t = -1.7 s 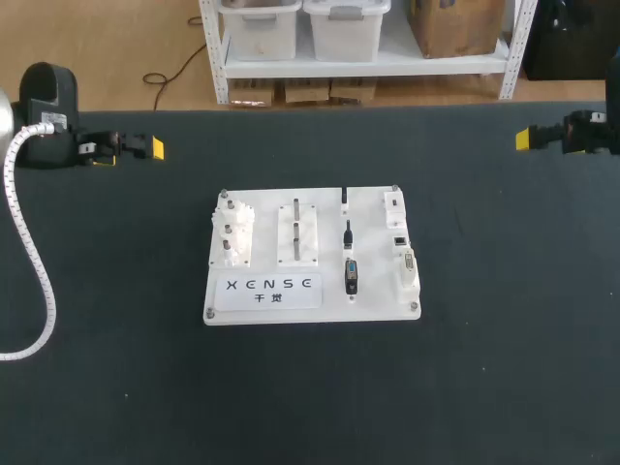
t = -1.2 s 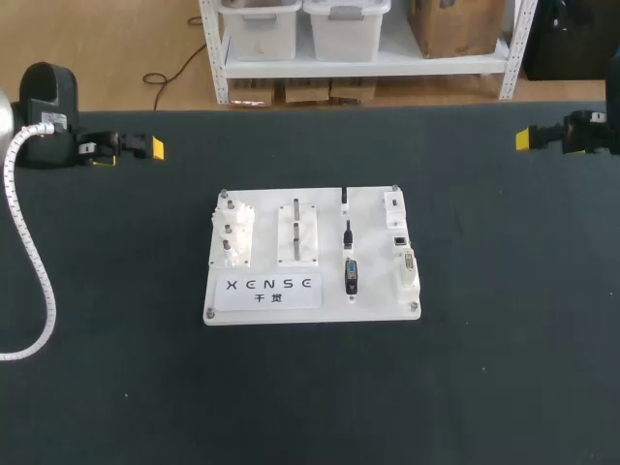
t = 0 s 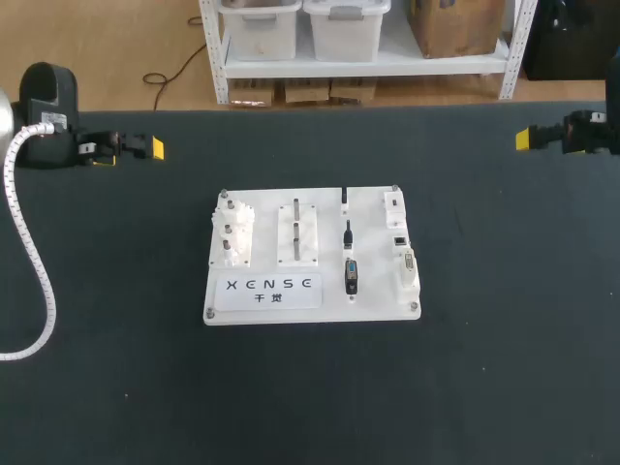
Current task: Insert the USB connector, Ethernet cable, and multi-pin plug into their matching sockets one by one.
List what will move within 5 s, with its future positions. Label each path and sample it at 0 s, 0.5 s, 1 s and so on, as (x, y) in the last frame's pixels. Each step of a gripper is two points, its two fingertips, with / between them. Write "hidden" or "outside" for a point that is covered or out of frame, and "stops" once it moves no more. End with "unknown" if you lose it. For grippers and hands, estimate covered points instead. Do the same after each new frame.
small black USB connector: (344, 196) (344, 196) (344, 196) (344, 196) (344, 196) (344, 196) (344, 196) (344, 196) (344, 196) (343, 189) (364, 182)
robot's right gripper: (520, 144)/(562, 148) (439, 131)/(489, 130) (361, 160)/(419, 159) (338, 175)/(395, 175) (344, 181)/(401, 183) (326, 187)/(382, 189) (333, 194)/(370, 194) (339, 199)/(361, 198) (340, 198)/(354, 198) (343, 195)/(349, 195) (355, 179)/(361, 179)

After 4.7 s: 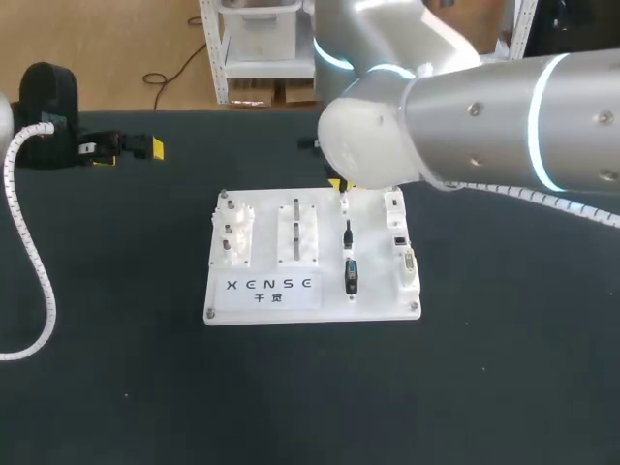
small black USB connector: (343, 185) (378, 179) (392, 187) (395, 191) (396, 193) (396, 195) (397, 196) (396, 197) hidden hidden hidden
robot's right gripper: (343, 189)/(348, 189) (375, 181)/(380, 181) (392, 188)/(398, 188) (396, 193)/(401, 193) (398, 196)/(403, 196) (396, 196)/(401, 196) (396, 199)/(401, 199) (399, 203)/(404, 203) (374, 192)/(405, 191) (348, 216)/(406, 215) (344, 232)/(387, 229)

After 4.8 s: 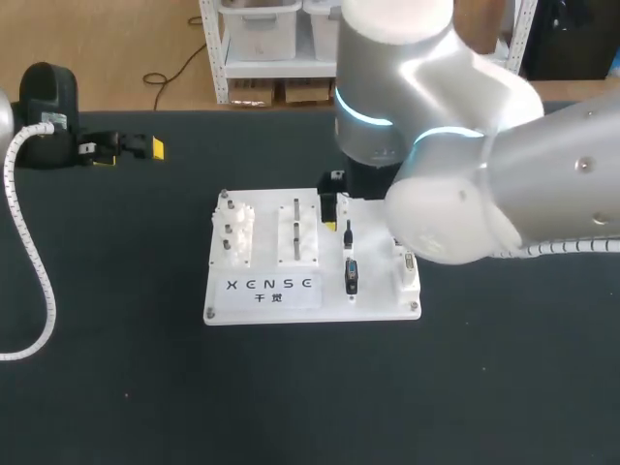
black Ethernet plug: (348, 234) (348, 234) (348, 233) (349, 232) (354, 223) (382, 213) (399, 219) (403, 224) (403, 228) stops
robot's right gripper: (339, 227)/(398, 224) (347, 239)/(375, 236) (341, 241)/(362, 239) (347, 240)/(359, 239) (345, 227)/(354, 227) (382, 219)/(391, 218) (397, 224)/(405, 224) (401, 229)/(409, 229) (400, 232)/(409, 232) (402, 237)/(411, 237) (401, 238)/(410, 237)

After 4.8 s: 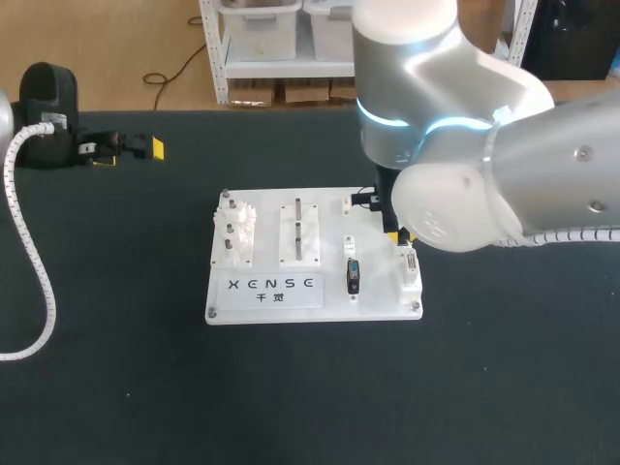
black multi-pin plug: (351, 276) (351, 276) (351, 276) (351, 276) (351, 276) (351, 276) (351, 276) (351, 277) (352, 277) (355, 254) (371, 250)
robot's right gripper: (402, 239)/(411, 238) (389, 227)/(419, 224) (353, 224)/(413, 217) (333, 249)/(394, 241) (327, 253)/(388, 247) (329, 258)/(390, 250) (331, 271)/(392, 267) (350, 276)/(374, 275) (350, 277)/(361, 276) (348, 255)/(359, 254) (395, 247)/(407, 246)

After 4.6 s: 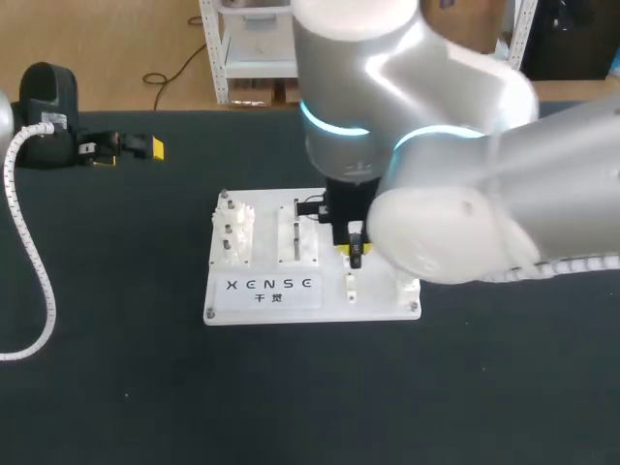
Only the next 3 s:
black multi-pin plug: (356, 250) (374, 250) (393, 251) (412, 251) stops
robot's right gripper: (354, 251)/(365, 250) (402, 247)/(414, 246) (411, 250)/(423, 249) (409, 252)/(420, 251) (409, 252)/(420, 251) (410, 251)/(421, 250) (412, 257)/(423, 257)

